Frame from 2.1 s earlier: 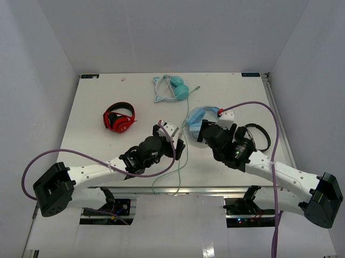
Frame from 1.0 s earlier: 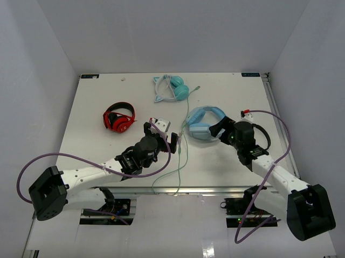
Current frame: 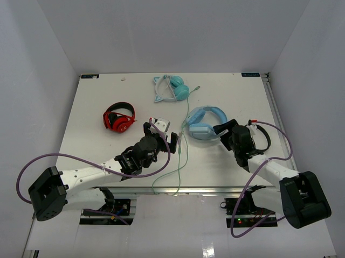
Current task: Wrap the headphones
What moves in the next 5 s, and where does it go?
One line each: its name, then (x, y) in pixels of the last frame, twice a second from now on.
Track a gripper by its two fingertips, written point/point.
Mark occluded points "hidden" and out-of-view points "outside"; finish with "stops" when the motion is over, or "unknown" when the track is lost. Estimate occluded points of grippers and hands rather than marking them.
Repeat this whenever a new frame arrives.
light blue headphones with green cable: (206, 124) (206, 124) (202, 122) (197, 121) (200, 136) (209, 156) (220, 178) (214, 176) (211, 174) (211, 175) (210, 168)
robot's left gripper: (160, 129)/(178, 136) (160, 129)/(178, 136) (160, 129)/(177, 136) (160, 129)/(177, 136) (157, 112)/(170, 127) (185, 115)/(193, 137) (193, 121)/(199, 145) (198, 131)/(202, 154) (206, 132)/(211, 151) (206, 131)/(211, 149) (209, 137)/(209, 140)
robot's right gripper: (215, 127)/(222, 137) (215, 127)/(223, 137) (216, 128)/(217, 129) (212, 120)/(214, 121) (197, 117)/(197, 117) (202, 139)/(201, 138) (198, 155)/(198, 154) (195, 153)/(195, 152) (194, 151)/(194, 150) (194, 152)/(194, 151) (194, 154)/(193, 151)

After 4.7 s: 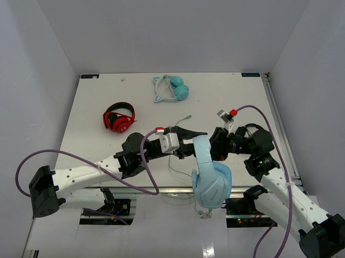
light blue headphones with green cable: (211, 176) (209, 162) (200, 146) (176, 123) (174, 103) (171, 96) (165, 94) (159, 105) (155, 104) (153, 104) (154, 108)
robot's left gripper: (208, 135)/(210, 143) (201, 132)/(202, 134) (167, 127)/(169, 128) (145, 114)/(147, 114) (140, 91)/(142, 91) (139, 91)/(141, 91) (133, 87)/(135, 87) (128, 94)/(130, 94) (121, 95)/(123, 96) (121, 95)/(123, 95) (123, 99)/(125, 99)
robot's right gripper: (194, 153)/(194, 153) (192, 143)/(195, 137) (209, 120)/(225, 119) (205, 129)/(217, 120) (195, 142)/(202, 130) (182, 158)/(184, 147) (177, 159)/(178, 151) (177, 157)/(177, 157) (178, 161)/(179, 154) (177, 164)/(178, 157) (175, 163)/(175, 159)

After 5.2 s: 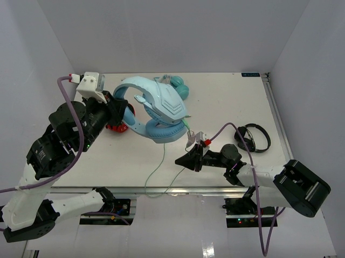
light blue headphones with green cable: (155, 110) (169, 153) (176, 168) (182, 166) (179, 158) (176, 153) (174, 148) (173, 143) (178, 127) (177, 115) (177, 112)
robot's left gripper: (125, 100)/(127, 100) (149, 124)/(150, 125) (161, 144)/(162, 146) (168, 150)/(169, 152) (159, 143)/(161, 144) (152, 140)/(153, 141) (151, 137)/(153, 137) (151, 136)/(153, 136) (153, 123)/(155, 123) (152, 118)/(154, 118) (150, 115)/(152, 115)
robot's right gripper: (175, 161)/(175, 161) (177, 144)/(177, 144) (178, 123)/(178, 123) (171, 120)/(171, 120) (179, 120)/(179, 120) (183, 127)/(183, 127) (177, 139)/(177, 139) (168, 147)/(169, 147) (165, 157)/(166, 156) (162, 156)/(163, 154) (157, 153)/(160, 149)

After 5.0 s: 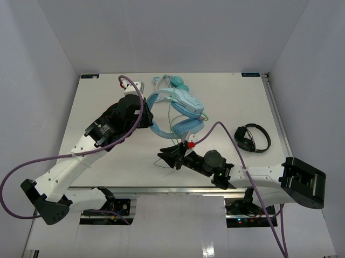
light blue headphones with green cable: (177, 112) (175, 109) (173, 108) (172, 109) (171, 109) (170, 110) (170, 111) (169, 112) (170, 110) (164, 116) (166, 137)
robot's left gripper: (150, 115)/(152, 115) (149, 112)/(151, 112) (148, 111)/(150, 111) (147, 112)/(148, 112) (146, 112)/(148, 112) (143, 113)/(145, 112) (142, 113)/(144, 113) (144, 114)/(145, 114) (145, 113)/(147, 113) (139, 117)/(141, 116) (139, 130)/(141, 130)
robot's right gripper: (157, 153)/(160, 149) (153, 161)/(155, 157) (152, 167)/(154, 162) (154, 165)/(156, 160) (156, 164)/(157, 163) (167, 166)/(167, 166) (169, 165)/(170, 154) (160, 159)/(161, 143) (159, 168)/(159, 156) (167, 155)/(167, 155) (171, 144)/(171, 144)

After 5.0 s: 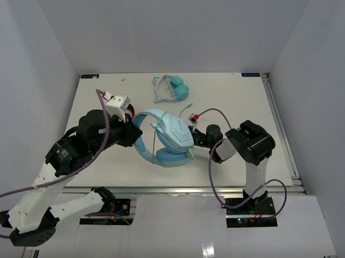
light blue headphones with green cable: (166, 138) (164, 145) (162, 142) (158, 142) (158, 144) (157, 146) (160, 140) (162, 137) (168, 128) (170, 123) (168, 121)
robot's left gripper: (141, 131)/(142, 132) (138, 141)/(140, 141) (135, 133)/(137, 133) (132, 131)/(133, 131) (133, 132)/(135, 133) (132, 134)/(134, 135) (134, 131)/(136, 132) (138, 130)/(140, 130) (141, 127)/(143, 127) stops
robot's right gripper: (172, 142)/(172, 142) (176, 113)/(176, 113) (176, 107)/(176, 107) (168, 122)/(168, 122) (166, 131)/(166, 131) (163, 134)/(163, 134) (166, 130)/(166, 130) (163, 142)/(163, 142) (157, 153)/(157, 153) (158, 155)/(158, 155) (159, 161)/(159, 160)

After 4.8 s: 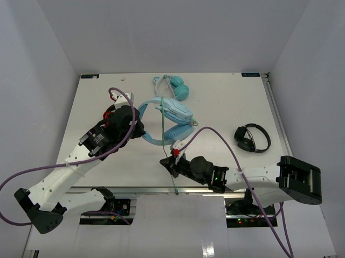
light blue headphones with green cable: (168, 121) (167, 120) (166, 122) (166, 122) (165, 124) (168, 155) (169, 161) (166, 156) (166, 155) (168, 153) (170, 151)
robot's left gripper: (141, 125)/(143, 125) (141, 125)/(143, 125) (140, 126)/(142, 126) (140, 126)/(141, 126) (139, 126)/(141, 126) (155, 140)/(157, 141) (157, 138)/(159, 140) (149, 132)/(150, 134) (152, 131)/(153, 132) (158, 125)/(159, 127) (160, 123)/(161, 126)
robot's right gripper: (160, 161)/(160, 160) (160, 163)/(161, 162) (157, 168)/(158, 166) (162, 173)/(162, 172) (166, 175)/(166, 175) (179, 168)/(179, 168) (180, 145)/(180, 145) (183, 150)/(183, 150) (184, 149)/(184, 149) (187, 147)/(187, 147) (188, 143)/(188, 143)

